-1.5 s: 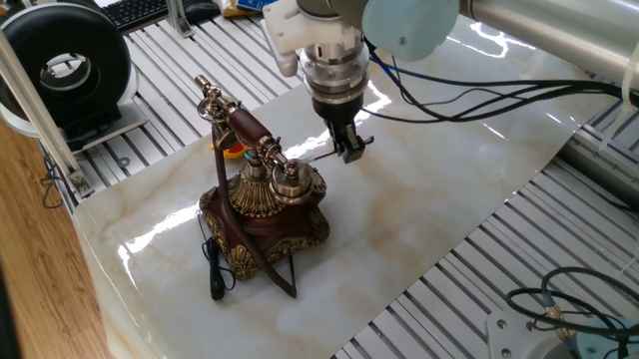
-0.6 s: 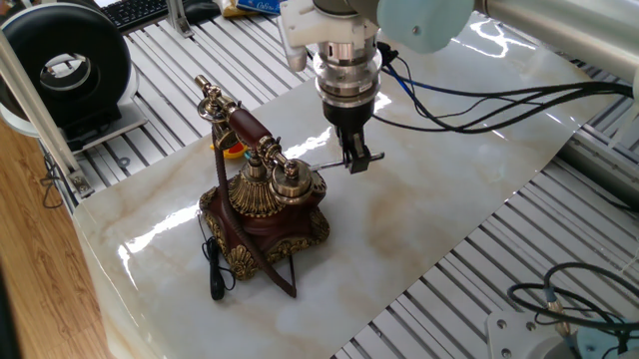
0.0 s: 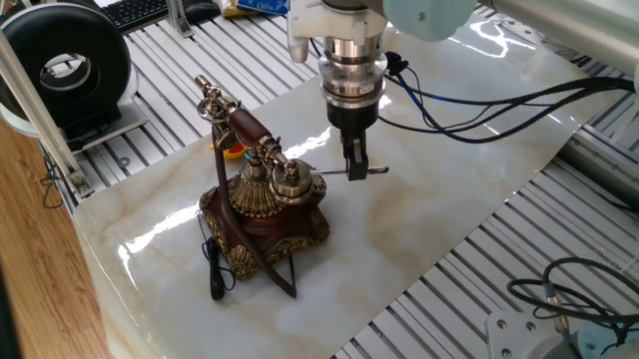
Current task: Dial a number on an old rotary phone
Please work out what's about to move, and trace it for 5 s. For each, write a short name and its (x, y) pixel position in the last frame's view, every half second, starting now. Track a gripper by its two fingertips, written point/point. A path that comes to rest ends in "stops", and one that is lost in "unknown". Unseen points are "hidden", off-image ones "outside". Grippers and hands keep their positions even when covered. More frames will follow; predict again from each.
pen: (349, 172) (353, 178) (356, 185) (357, 190) (354, 194) (358, 192) (359, 182) stops
gripper: (350, 174)/(350, 173) (356, 177)/(356, 176) (354, 184)/(355, 183) (354, 190)/(354, 190) (351, 194)/(352, 194) (353, 194)/(354, 193) (357, 186)/(358, 186) (352, 184)/(352, 183) (359, 189)/(359, 189) (367, 191)/(367, 190) (364, 190)/(365, 190)

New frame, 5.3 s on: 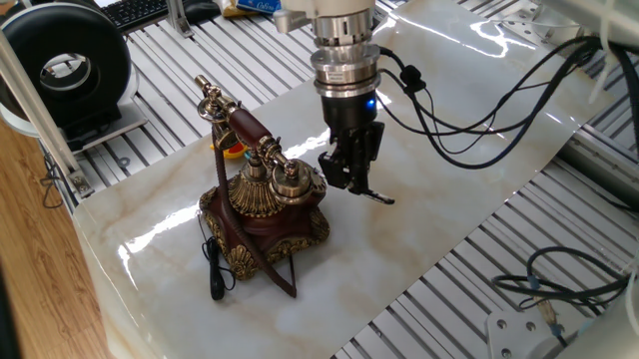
pen: (354, 187) (347, 188) (342, 188) (337, 186) (333, 182) stops
gripper: (356, 191)/(357, 191) (350, 192)/(350, 192) (344, 192)/(344, 191) (339, 189)/(339, 189) (336, 187)/(336, 186) (336, 184)/(337, 183) (335, 185)/(336, 185) (335, 188)/(336, 187) (336, 188)/(337, 188) (335, 187)/(335, 187) (331, 185)/(332, 185)

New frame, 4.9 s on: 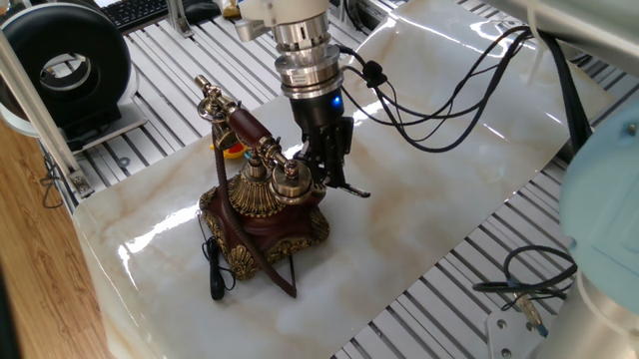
pen: (330, 182) (329, 182) (329, 182) (333, 173) (338, 163) (340, 151) (332, 140) (315, 131) (298, 124) (273, 126) (259, 127)
gripper: (333, 185)/(333, 185) (328, 186)/(328, 186) (330, 186)/(331, 185) (329, 185)/(329, 185) (334, 178)/(334, 178) (346, 155)/(346, 155) (340, 144)/(340, 144) (321, 138)/(321, 137) (303, 130)/(303, 129) (280, 131)/(280, 130) (260, 131)/(261, 130)

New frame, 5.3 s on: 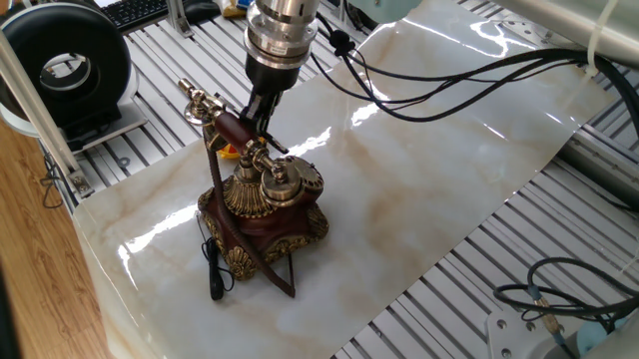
pen: (252, 128) (253, 126) (257, 123) (271, 121) (281, 117) (296, 107) (315, 116) (329, 114) (323, 115) (325, 116) (334, 119)
gripper: (256, 132)/(256, 131) (252, 132)/(252, 132) (258, 130)/(258, 129) (270, 129)/(270, 128) (286, 125)/(286, 125) (296, 115)/(296, 114) (319, 118)/(319, 117) (335, 117)/(335, 117) (334, 116)/(334, 115) (331, 115)/(330, 115) (340, 120)/(339, 120)

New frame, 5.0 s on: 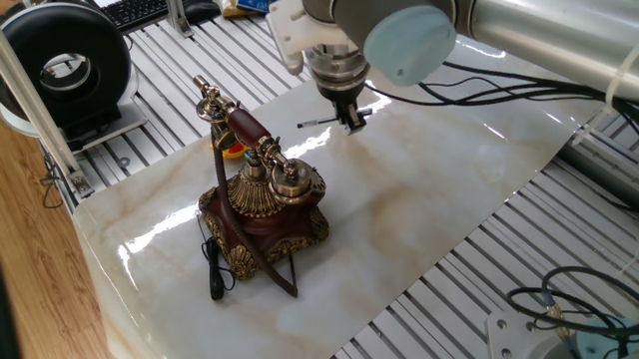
pen: (334, 119) (340, 116) (336, 118) (329, 121) (326, 125) (321, 135) (320, 141) (328, 139) (333, 139) (333, 146) (332, 156)
gripper: (341, 120)/(341, 120) (349, 117)/(349, 116) (343, 119)/(343, 119) (337, 121)/(337, 120) (334, 124)/(334, 123) (329, 136)/(329, 136) (326, 142)/(326, 141) (335, 137)/(335, 136) (340, 137)/(340, 136) (341, 147)/(340, 147) (338, 157)/(338, 156)

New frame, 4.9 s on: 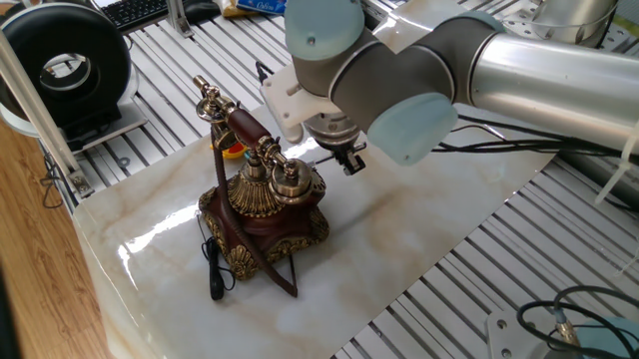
pen: (332, 157) (332, 154) (331, 151) (327, 149) (326, 149) (326, 150) (325, 150) (321, 150) stops
gripper: (339, 157)/(338, 156) (338, 155)/(337, 154) (338, 151)/(337, 151) (335, 149)/(335, 148) (333, 148)/(333, 148) (334, 149)/(334, 148) (334, 150)/(334, 149) (331, 149)/(331, 149) (326, 147)/(326, 147) (320, 151)/(320, 150) (324, 152)/(323, 151)

